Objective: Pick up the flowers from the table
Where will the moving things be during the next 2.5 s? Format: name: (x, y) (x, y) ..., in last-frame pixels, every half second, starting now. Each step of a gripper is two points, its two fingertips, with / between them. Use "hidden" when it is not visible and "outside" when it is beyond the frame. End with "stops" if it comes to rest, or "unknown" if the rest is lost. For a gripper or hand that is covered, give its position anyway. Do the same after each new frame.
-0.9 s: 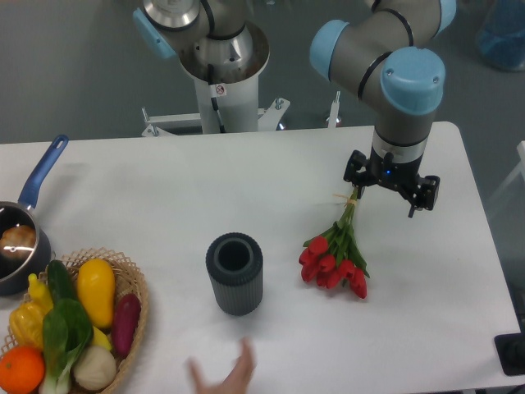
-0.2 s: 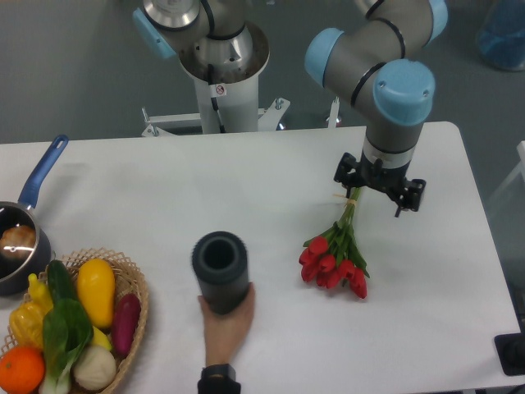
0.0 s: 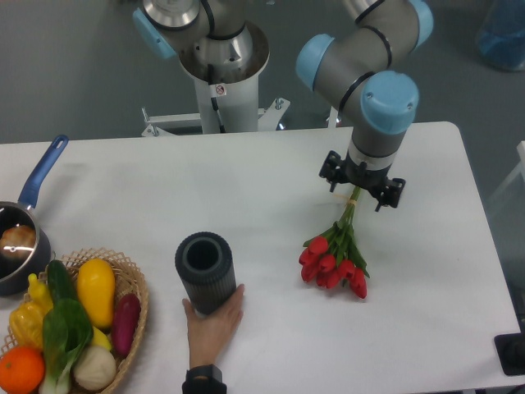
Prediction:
bunch of red tulips: (336, 250) (336, 250) (336, 250) (336, 255) (356, 253) (382, 252)
gripper: (376, 206)/(335, 189) (357, 210)/(318, 192) (358, 234)/(319, 218) (336, 248)/(334, 248) (366, 234)/(366, 234) (392, 231)/(392, 231)

